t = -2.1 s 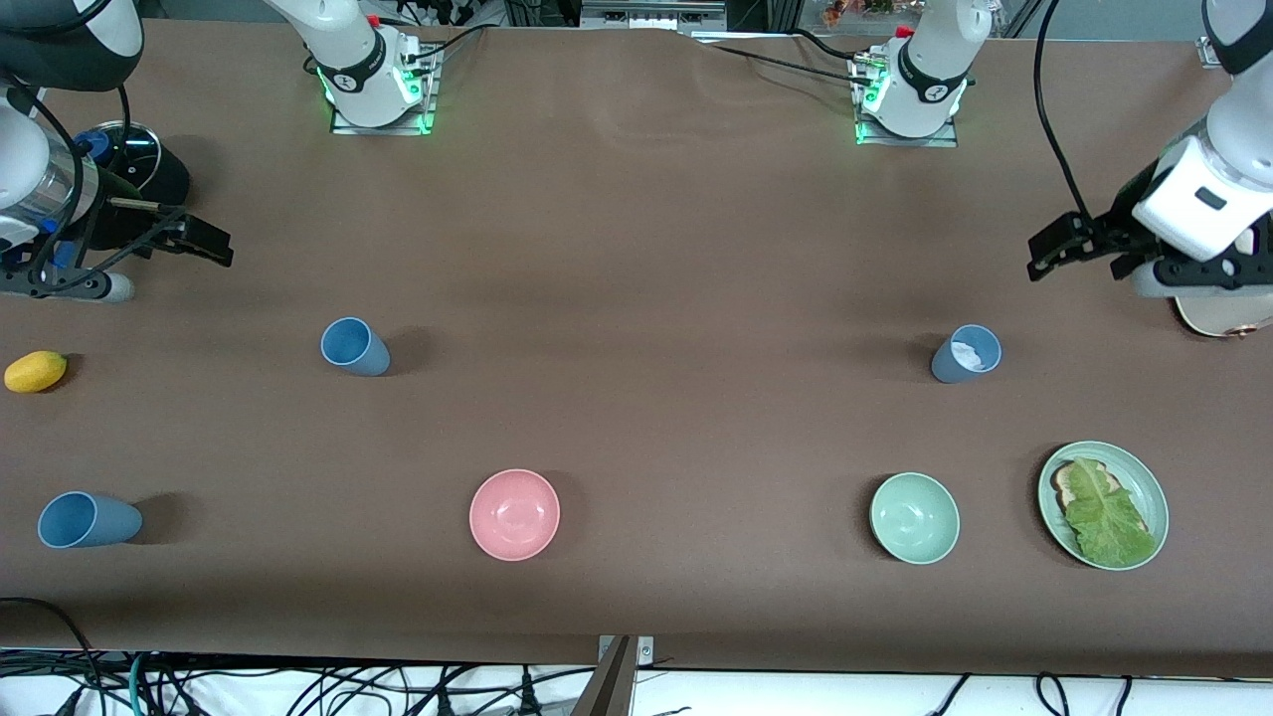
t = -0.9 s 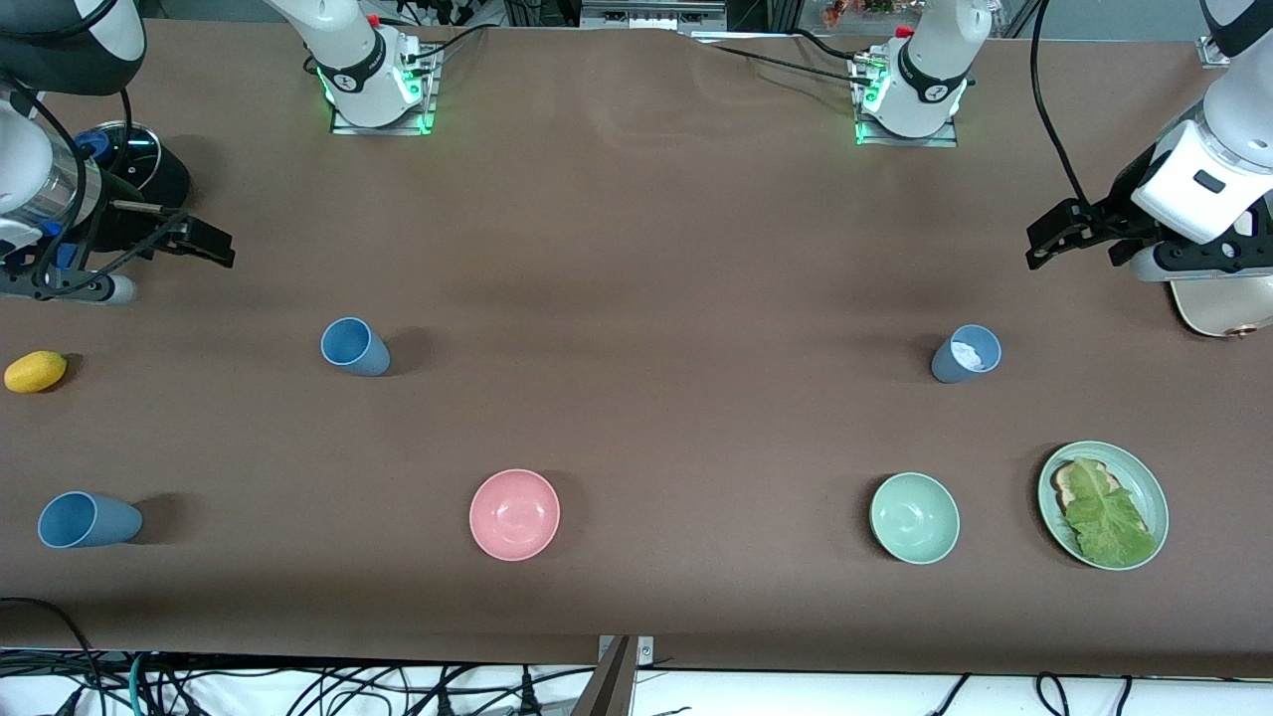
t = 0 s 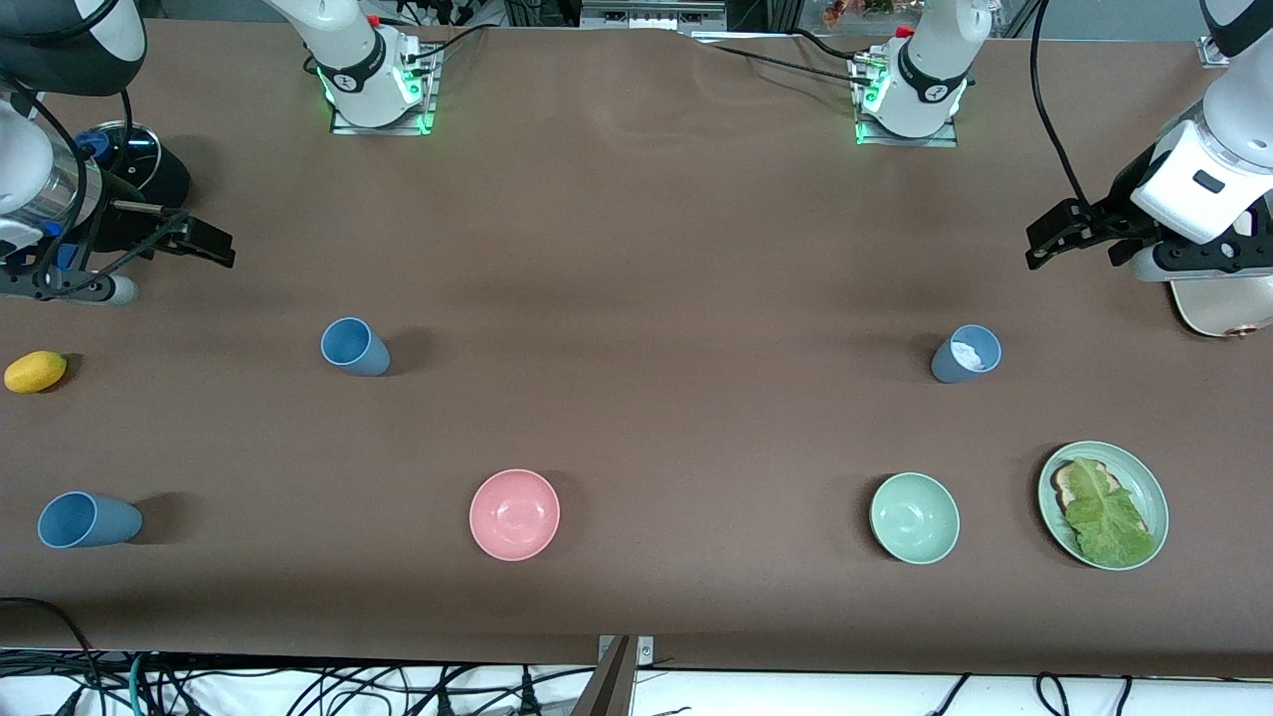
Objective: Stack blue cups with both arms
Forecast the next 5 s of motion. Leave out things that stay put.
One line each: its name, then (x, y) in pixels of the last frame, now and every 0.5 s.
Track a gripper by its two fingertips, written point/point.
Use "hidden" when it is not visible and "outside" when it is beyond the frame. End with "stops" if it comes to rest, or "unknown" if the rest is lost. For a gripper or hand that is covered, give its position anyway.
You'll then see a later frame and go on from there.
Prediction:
pale blue cup: (967, 354) (967, 354) (967, 354) (967, 354) (967, 354) (967, 354) (967, 354) (965, 353) (963, 352) (869, 334) (754, 321)
robot's left gripper: (1032, 261)/(1108, 258) (1031, 261)/(1107, 258) (1030, 261)/(1106, 258) (1029, 259)/(1105, 256) (1026, 259)/(1102, 256) (1024, 291)/(1092, 285) (988, 343)/(1048, 345) (975, 344)/(1013, 347) (991, 347)/(994, 347) (913, 333)/(916, 333) (768, 307)/(771, 307)
robot's right gripper: (157, 253)/(229, 260) (157, 253)/(229, 260) (157, 253)/(229, 260) (160, 255)/(231, 262) (166, 259)/(237, 265) (221, 308)/(286, 311) (278, 335)/(334, 338) (289, 336)/(342, 339) (322, 337)/(334, 337) (318, 347)/(322, 347) (339, 352)/(343, 352)

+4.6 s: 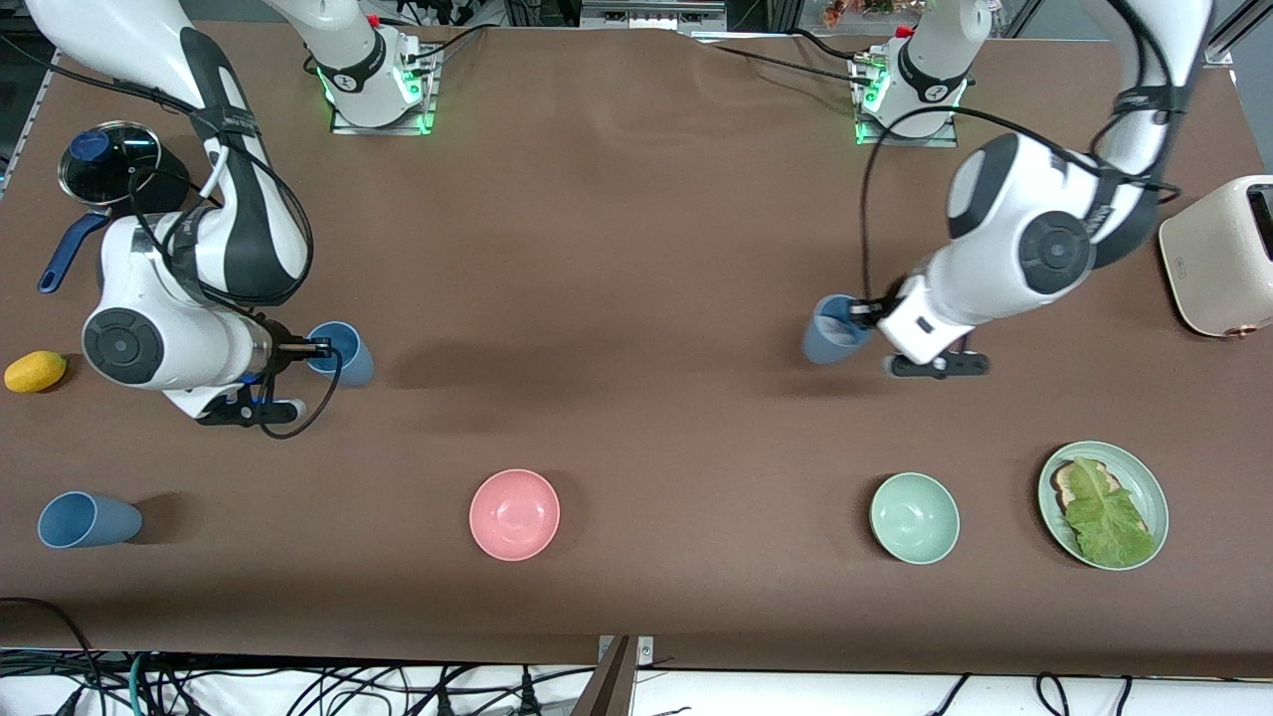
blue cup: (340, 352) (392, 352) (483, 333) (576, 308) (625, 302) (666, 300) (695, 299) (694, 312) stops
pale blue cup: (837, 328) (721, 318) (694, 323) stops
robot's left gripper: (862, 322)/(865, 322) (738, 310)/(741, 310) (715, 317)/(725, 317) (759, 303)/(809, 305) (880, 297)/(949, 301) (978, 290)/(1052, 295) (1013, 260)/(1091, 260) stops
robot's right gripper: (311, 349)/(315, 349) (362, 350)/(366, 350) (457, 323)/(461, 324) (551, 290)/(555, 292) (653, 269)/(656, 271) (677, 277)/(680, 279) (676, 279)/(679, 281) (670, 278)/(683, 287) (619, 284)/(665, 316) (413, 326)/(473, 344) (320, 355)/(382, 369)

